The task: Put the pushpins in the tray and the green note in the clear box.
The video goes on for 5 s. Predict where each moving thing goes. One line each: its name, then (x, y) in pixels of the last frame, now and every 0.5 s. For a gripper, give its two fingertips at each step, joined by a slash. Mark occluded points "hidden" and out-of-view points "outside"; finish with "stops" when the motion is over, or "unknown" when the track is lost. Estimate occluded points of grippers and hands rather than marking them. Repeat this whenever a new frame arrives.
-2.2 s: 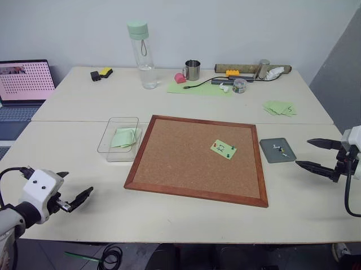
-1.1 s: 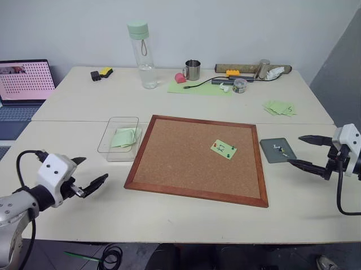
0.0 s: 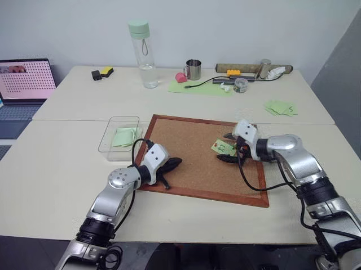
red pushpin: (215, 145) (215, 145) (215, 145) (215, 145) (218, 140) (239, 143) (261, 147) (279, 150) (280, 150) hidden hidden
right gripper: (223, 136)/(217, 156) (218, 135)/(211, 148) (214, 141)/(212, 146) (213, 142)/(213, 144) (215, 138)/(215, 140) (238, 141)/(237, 144) (260, 145)/(258, 148) (277, 145)/(273, 151) (265, 134)/(256, 151) (247, 137)/(240, 149) (233, 141)/(229, 147)

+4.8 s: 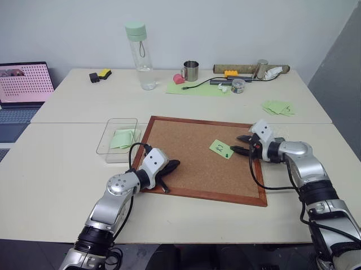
green note: (222, 149) (222, 149) (222, 150) (222, 150) (222, 150) (222, 150) (222, 150) (222, 150) (225, 134) (222, 130) (215, 129)
teal pushpin: (232, 148) (232, 148) (232, 140) hidden hidden hidden hidden (276, 150) hidden hidden hidden
green pushpin: (228, 155) (228, 155) (228, 155) (228, 155) (228, 155) (228, 155) (228, 155) (228, 155) (231, 141) (228, 136) (223, 136)
left gripper: (178, 161)/(180, 163) (178, 161)/(180, 163) (179, 161)/(180, 163) (178, 161)/(180, 163) (178, 161)/(180, 163) (178, 161)/(180, 163) (179, 161)/(180, 163) (178, 161)/(180, 163) (179, 161)/(181, 163) (190, 150)/(191, 152) (209, 136)/(211, 137)
right gripper: (236, 138)/(230, 147) (229, 146)/(228, 147) (230, 138)/(230, 140) (237, 136)/(234, 140) (243, 137)/(238, 146) (250, 139)/(242, 151) (232, 148)/(228, 156) (226, 153)/(225, 156) (230, 139)/(229, 141) (227, 135)/(226, 137) (222, 134)/(221, 137)

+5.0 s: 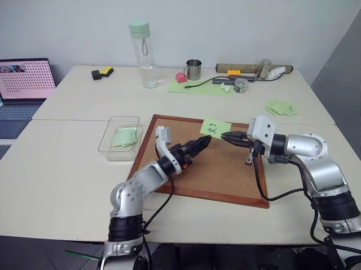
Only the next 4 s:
green note: (215, 129) (212, 134) (209, 135) (203, 138) (202, 134) (203, 133) (144, 110) (123, 121) (123, 139)
green pushpin: (223, 136) (219, 141) (218, 141) (226, 141) (273, 144) (275, 151) (278, 150) stops
left gripper: (209, 136)/(211, 137) (216, 126)/(218, 128) (212, 131)/(214, 132) (206, 134)/(207, 136) (205, 130)/(207, 132) (206, 128)/(208, 130) (146, 106)/(148, 107) (109, 113)/(119, 118) (93, 125)/(111, 135)
right gripper: (222, 134)/(221, 137) (217, 139)/(217, 142) (217, 139)/(216, 142) (226, 139)/(225, 142) (272, 141)/(271, 143) (279, 145)/(272, 152) (243, 110)/(235, 135) (248, 116)/(241, 140) (262, 127)/(254, 149)

